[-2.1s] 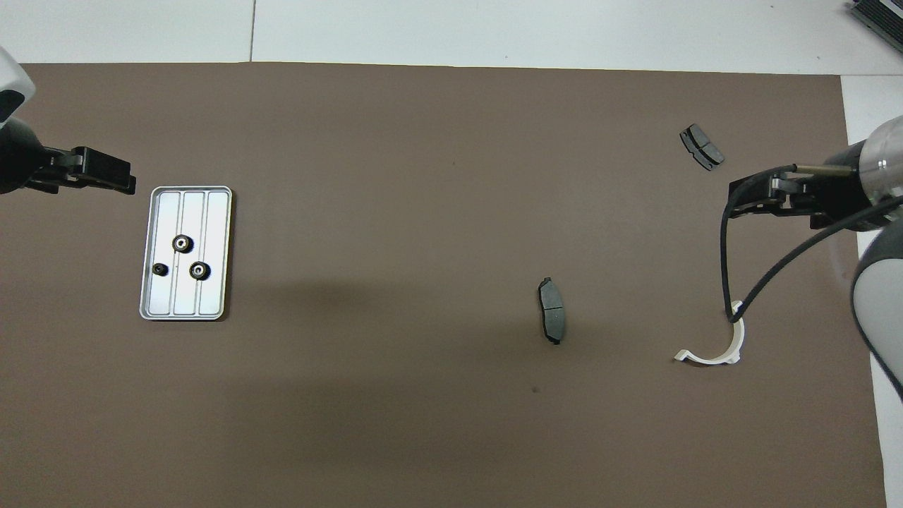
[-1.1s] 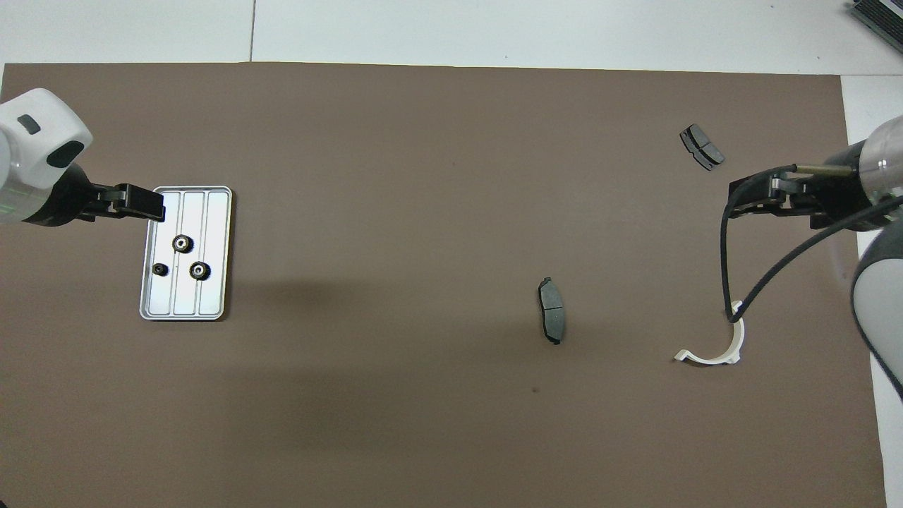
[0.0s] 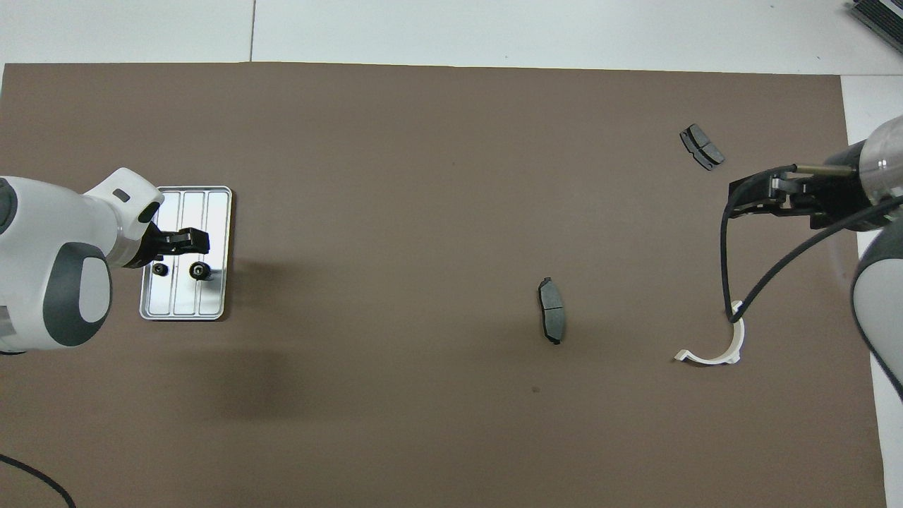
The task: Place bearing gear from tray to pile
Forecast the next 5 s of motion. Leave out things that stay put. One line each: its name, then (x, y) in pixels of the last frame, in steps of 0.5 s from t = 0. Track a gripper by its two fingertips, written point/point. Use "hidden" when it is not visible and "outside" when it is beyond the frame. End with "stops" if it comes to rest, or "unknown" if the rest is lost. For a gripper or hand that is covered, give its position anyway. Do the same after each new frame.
black bearing gear: (200, 270) (200, 270) (200, 270) (199, 257) (246, 239) (326, 236) hidden hidden (411, 272) (411, 272) hidden
robot's left gripper: (201, 245)/(159, 252) (212, 255)/(176, 262) (209, 264)/(184, 269) (206, 264)/(188, 268) (242, 221)/(223, 228) (357, 246)/(338, 251) (414, 269)/(396, 272) (432, 267)/(391, 274) (326, 210)/(283, 225) (215, 206)/(172, 215) (193, 222)/(153, 228)
robot's right gripper: (812, 218)/(734, 208) (812, 218)/(734, 208) (812, 218)/(734, 208) (812, 218)/(734, 208) (812, 218)/(734, 208) (813, 218)/(735, 208) (813, 221)/(735, 211) (767, 214)/(692, 209) (631, 208)/(566, 203) (502, 236)/(447, 233) (452, 259)/(402, 258)

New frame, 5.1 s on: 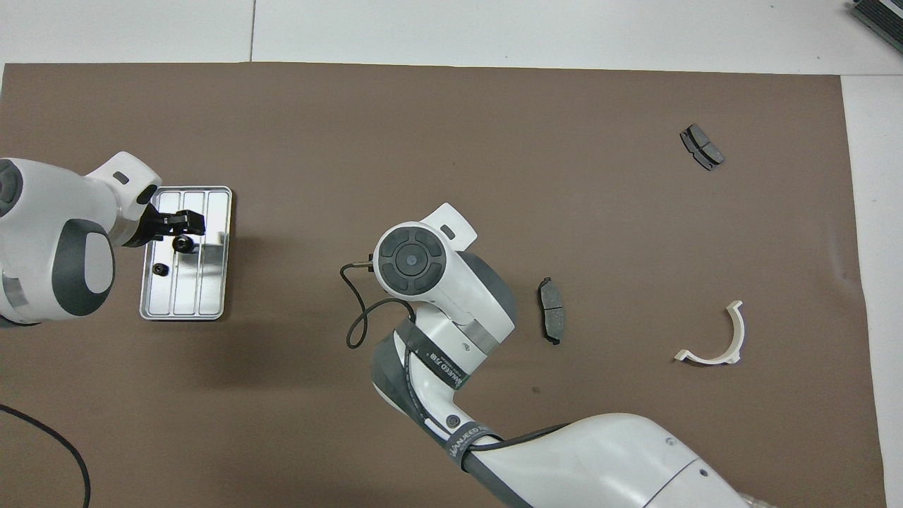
black bearing gear: (182, 243) (182, 243) (184, 244) (187, 231) (243, 223) hidden hidden hidden (435, 281) stops
robot's left gripper: (197, 227)/(158, 233) (200, 239)/(168, 244) (193, 244)/(173, 246) (188, 226)/(170, 228) (241, 216)/(223, 220) (368, 238)/(350, 244) (439, 275)/(420, 279) (436, 253)/(389, 268) (287, 209)/(237, 223) (205, 230)/(157, 236) (185, 257)/(146, 262)
robot's right gripper: (442, 265)/(393, 263) (430, 273)/(392, 273) (424, 268)/(397, 267) (424, 268)/(400, 268) (445, 235)/(427, 233) (580, 194)/(561, 192) (679, 207)/(660, 206) (726, 240)/(708, 240) (734, 230)/(685, 231) (599, 222)/(547, 219) (498, 242)/(448, 238)

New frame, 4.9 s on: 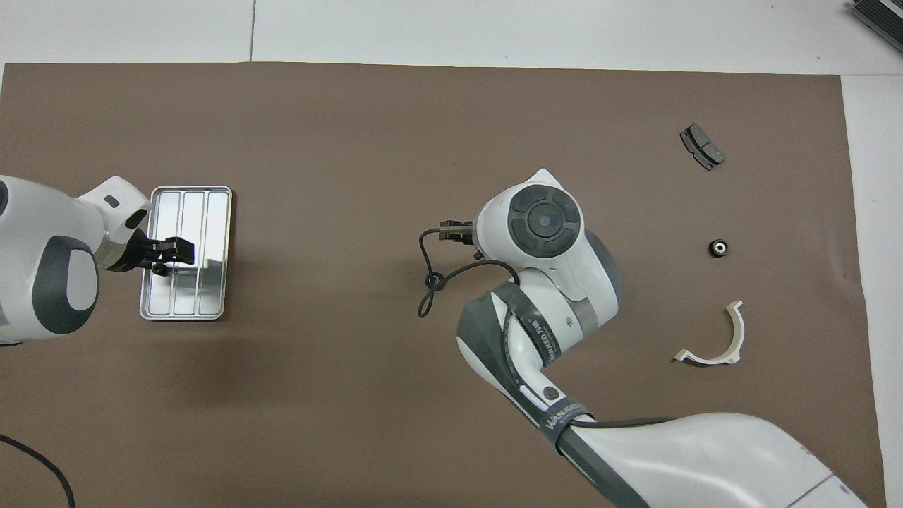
black bearing gear: (435, 281) hidden hidden hidden hidden hidden (649, 291) (649, 292) hidden (649, 292) (649, 292)
small black bearing gear: (159, 268) (159, 268) (162, 268) (164, 268) (183, 237) (327, 237) hidden (426, 272) stops
robot's left gripper: (187, 255)/(146, 260) (179, 261)/(144, 267) (175, 264)/(150, 268) (170, 265)/(157, 267) (190, 235)/(176, 237) (345, 241)/(333, 246) (438, 265)/(422, 269) (417, 238)/(372, 256) (232, 194)/(175, 206) (151, 205)/(82, 216) (150, 212)/(76, 223)
robot's right gripper: (511, 237)/(460, 233) (465, 266)/(416, 262) (453, 278)/(417, 275) (443, 277)/(425, 276) (513, 256)/(493, 253) (610, 273)/(591, 271) (666, 289)/(647, 287) (662, 273)/(625, 271) (609, 240)/(555, 235) (515, 261)/(463, 255) (457, 274)/(411, 270)

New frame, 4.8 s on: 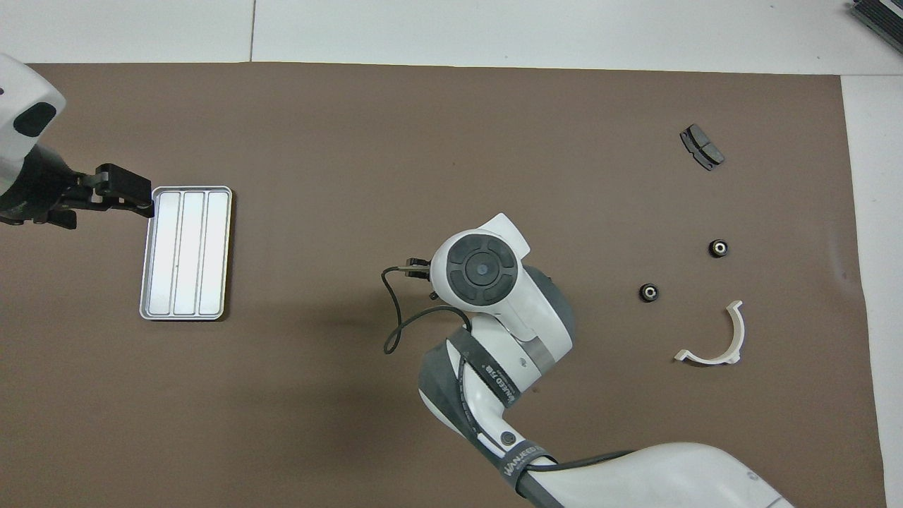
small black bearing gear: (426, 272) hidden hidden hidden hidden hidden hidden (638, 174) stops
robot's left gripper: (146, 208)/(72, 219) (139, 214)/(66, 226) (129, 213)/(55, 226) stops
robot's right gripper: (476, 276)/(426, 270) (442, 276)/(401, 272) (440, 268)/(417, 266) (433, 268)/(421, 268) (487, 218)/(474, 216) (614, 173)/(602, 170) (652, 172)/(631, 166) (701, 164)/(646, 154) (751, 192)/(682, 191) (783, 193)/(706, 198) (789, 218)/(712, 221)

